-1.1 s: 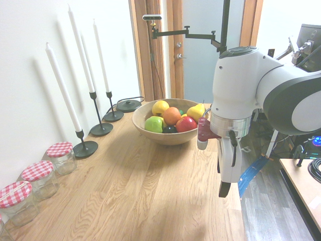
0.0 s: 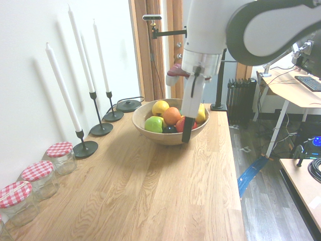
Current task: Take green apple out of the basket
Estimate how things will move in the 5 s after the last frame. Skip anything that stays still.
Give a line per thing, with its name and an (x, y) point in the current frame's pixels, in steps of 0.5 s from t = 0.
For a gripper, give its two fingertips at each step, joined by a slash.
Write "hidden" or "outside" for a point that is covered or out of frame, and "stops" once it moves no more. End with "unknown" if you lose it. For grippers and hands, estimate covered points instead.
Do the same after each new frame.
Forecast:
green apple: (154, 126) (154, 126) (154, 126) (154, 126) (154, 126) (154, 126) (154, 126) (155, 123) (145, 109) (123, 108) (136, 131)
gripper: (190, 126)/(186, 140) (175, 106)/(168, 117) (158, 103)/(149, 112) (154, 106)/(146, 115) (156, 115)/(147, 124) (158, 119)/(149, 128) (158, 121)/(150, 129) (159, 124)/(152, 131) (150, 102)/(143, 108) (125, 101)/(116, 110) (138, 122)/(129, 136)

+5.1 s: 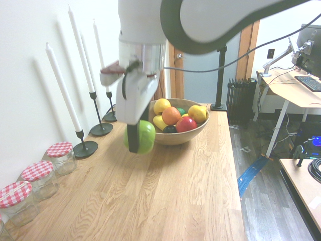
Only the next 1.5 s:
green apple: (140, 137) (149, 163) (150, 171) (152, 173)
gripper: (142, 130)/(134, 144) (152, 157)/(145, 171) (153, 163)/(146, 178) (154, 166)/(147, 181)

